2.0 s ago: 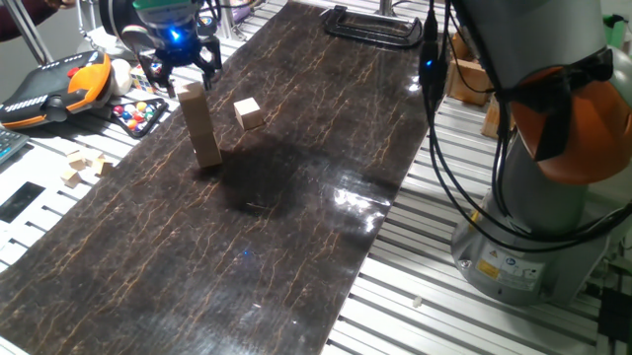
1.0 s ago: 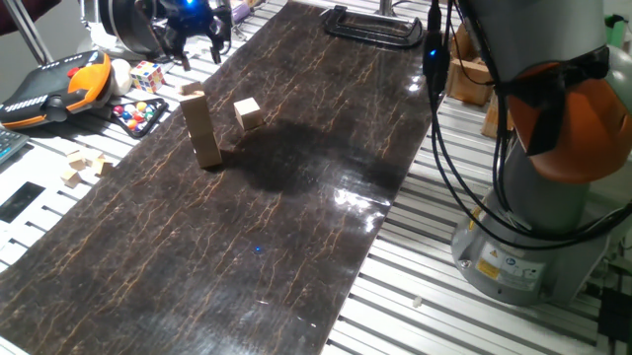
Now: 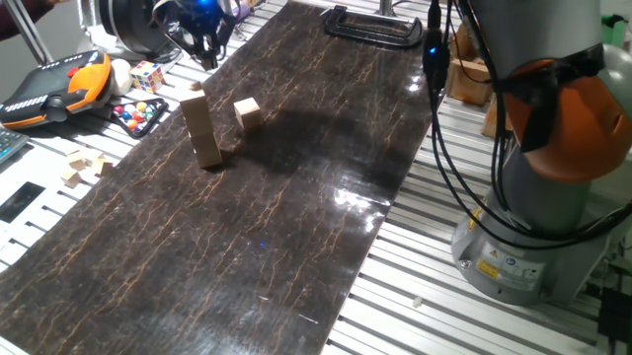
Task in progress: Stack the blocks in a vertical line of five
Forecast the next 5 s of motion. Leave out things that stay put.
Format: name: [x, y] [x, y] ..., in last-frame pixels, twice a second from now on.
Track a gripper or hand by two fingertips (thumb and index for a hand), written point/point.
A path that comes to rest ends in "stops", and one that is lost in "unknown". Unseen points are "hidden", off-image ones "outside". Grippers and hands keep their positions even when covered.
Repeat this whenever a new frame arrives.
human hand: outside [48, 2]/[57, 8] [57, 1]/[65, 5] [62, 5]/[71, 9] [66, 8]/[76, 13] [68, 10]/[78, 18] [70, 13]/[80, 21] [71, 15]/[81, 23] [70, 13]/[80, 20] [68, 4]/[79, 8] [67, 0]/[77, 3]
gripper: [210, 66]/[210, 66] [210, 66]/[210, 66] [217, 62]/[217, 62] [230, 61]/[230, 61] [236, 73]/[236, 73] [234, 84]/[243, 82] [226, 93]/[252, 87] [226, 98]/[255, 90] stops

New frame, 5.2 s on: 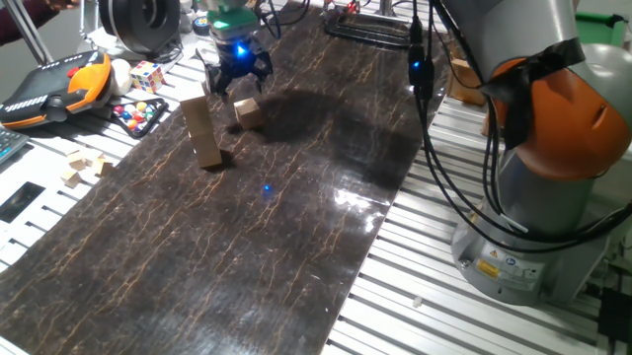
wooden cube block: [248, 113] [248, 113] [248, 113] [246, 108] [241, 96] [237, 83] [234, 76] [232, 72] [231, 71] [231, 67] [230, 59]
gripper: [225, 100]/[259, 90] [228, 109]/[261, 99] [229, 116]/[262, 107] [237, 115]/[258, 107] [236, 105]/[256, 98] [226, 88]/[247, 80] [219, 79]/[240, 71] [217, 74]/[237, 65] [217, 73]/[237, 65] [217, 74]/[236, 64] [217, 64]/[236, 54]

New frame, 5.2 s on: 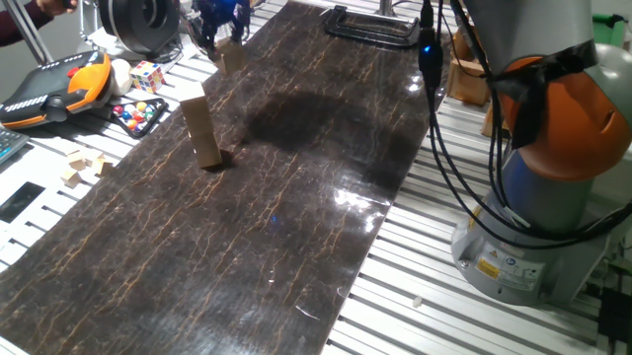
wooden cube block: [229, 56] [214, 41] [205, 40] [200, 50] [195, 62] [190, 71] [188, 77] stops
human hand: [65, 1]/[76, 4] outside [42, 0]/[50, 3] [44, 1]/[52, 5] [46, 3]/[56, 8] [46, 5]/[57, 11] stops
gripper: [216, 59]/[236, 49] [204, 43]/[227, 35] [190, 42]/[216, 34] [184, 57]/[210, 49] [182, 66]/[208, 59] [175, 73]/[202, 66] [173, 78]/[199, 71] stops

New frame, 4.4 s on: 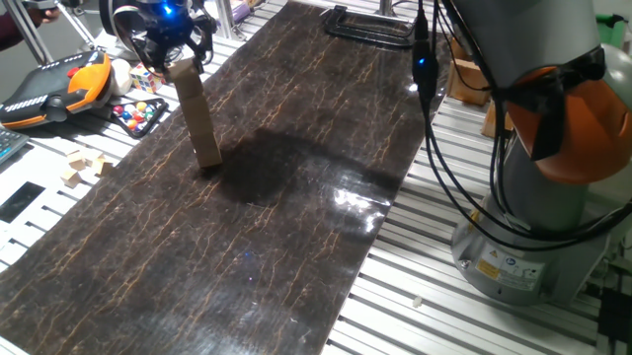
human hand: [45, 8]/[55, 15] [45, 8]/[55, 15] [45, 8]/[55, 15] [45, 8]/[55, 15] [46, 6]/[56, 12] [46, 3]/[56, 9] outside outside [50, 0]/[60, 2] stops
gripper: [171, 79]/[198, 71] [171, 79]/[198, 72] [172, 79]/[198, 73] [170, 80]/[199, 72] [164, 76]/[204, 66] [175, 56]/[207, 48] [195, 41]/[206, 38] [211, 39]/[211, 39] [215, 45]/[215, 45] [214, 49]/[214, 49] [214, 51]/[214, 51]

